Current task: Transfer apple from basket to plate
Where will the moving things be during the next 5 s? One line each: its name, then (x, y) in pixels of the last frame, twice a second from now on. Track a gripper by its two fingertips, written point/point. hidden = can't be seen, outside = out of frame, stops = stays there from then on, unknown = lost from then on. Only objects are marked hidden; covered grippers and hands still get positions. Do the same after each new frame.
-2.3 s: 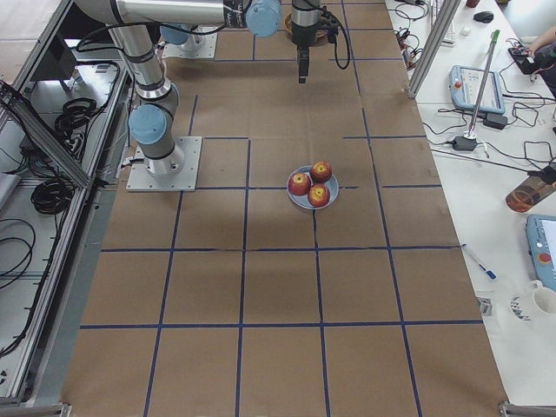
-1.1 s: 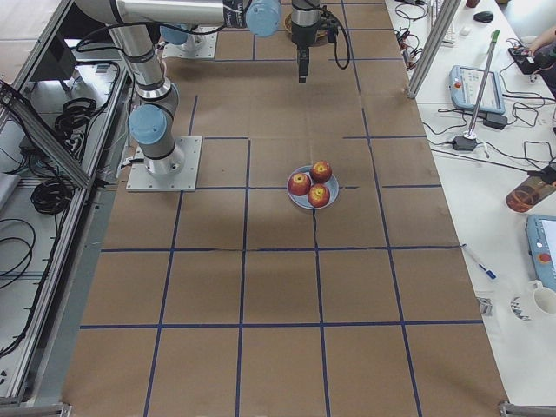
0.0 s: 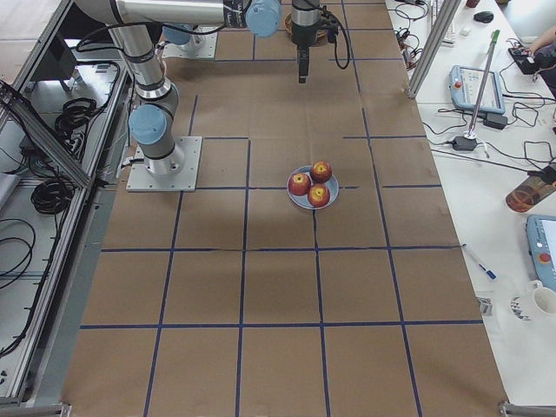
robot's left gripper: outside outside/(286, 4) (307, 8)/(299, 18) (319, 13)/(309, 21) (315, 22)/(305, 29) (313, 26)/(303, 33) (312, 26)/(306, 31) (316, 23)/(312, 29) (315, 46)/(314, 53) (309, 74)/(308, 81) (310, 82)/(309, 90)

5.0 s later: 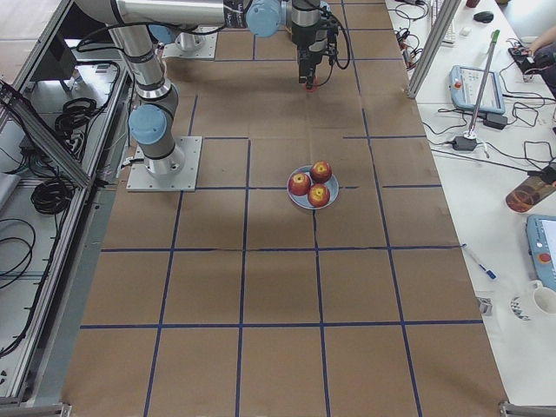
robot's left gripper: (310, 82)/(309, 89) (309, 86)/(308, 93) (309, 83)/(308, 94) (308, 64)/(307, 76) (300, 11)/(298, 23) outside stops
robot's right gripper: (301, 65)/(302, 82) (301, 65)/(302, 83) (302, 64)/(302, 82) (302, 63)/(302, 80) (305, 63)/(305, 80) (309, 57)/(309, 74) (311, 50)/(310, 66) (314, 57)/(313, 71) (313, 74)/(312, 87) (312, 85)/(311, 98) (313, 88)/(312, 97)

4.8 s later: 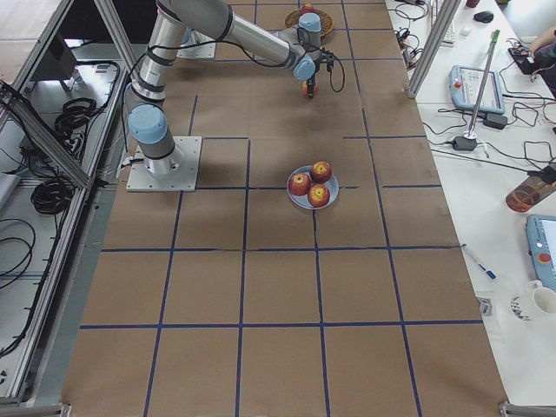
red-yellow apple: (310, 88) (315, 90) (320, 93) (322, 105) (321, 130) (319, 155) (318, 172) (317, 174) stops
robot's right gripper: (312, 86)/(311, 98) (316, 85)/(315, 93) (322, 84)/(321, 93) (326, 108)/(328, 118) (320, 147)/(323, 158) (318, 167)/(321, 178) (316, 172)/(319, 183) (315, 172)/(318, 184) (318, 161)/(324, 181) (322, 135)/(328, 154) (309, 87)/(311, 105)

